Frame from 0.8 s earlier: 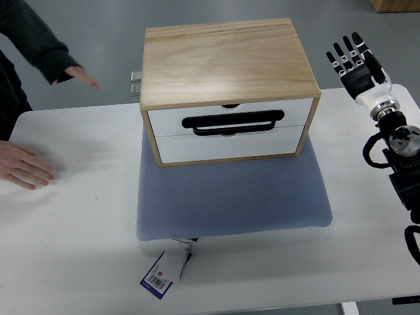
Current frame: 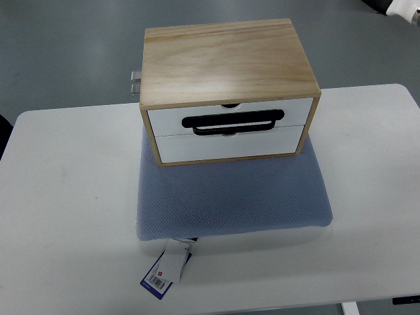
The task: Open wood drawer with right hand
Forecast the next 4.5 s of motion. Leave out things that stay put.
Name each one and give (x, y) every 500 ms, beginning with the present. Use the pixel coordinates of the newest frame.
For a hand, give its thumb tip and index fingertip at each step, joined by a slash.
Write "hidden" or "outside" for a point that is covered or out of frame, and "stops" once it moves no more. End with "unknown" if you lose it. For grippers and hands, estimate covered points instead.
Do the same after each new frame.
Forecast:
white-fronted wooden drawer with black handle: (231, 117) (231, 117) (231, 117) (231, 117) (231, 117) (231, 117) (234, 129) (237, 141) (240, 153) (240, 153)
right robot hand: outside (247, 24)/(245, 0) (231, 115)/(230, 69) (237, 132)/(235, 88) (244, 149)/(241, 107) (250, 165)/(246, 127) (258, 180)/(249, 141) (267, 195)/(252, 155) (275, 211)/(255, 169) (251, 15)/(253, 0)

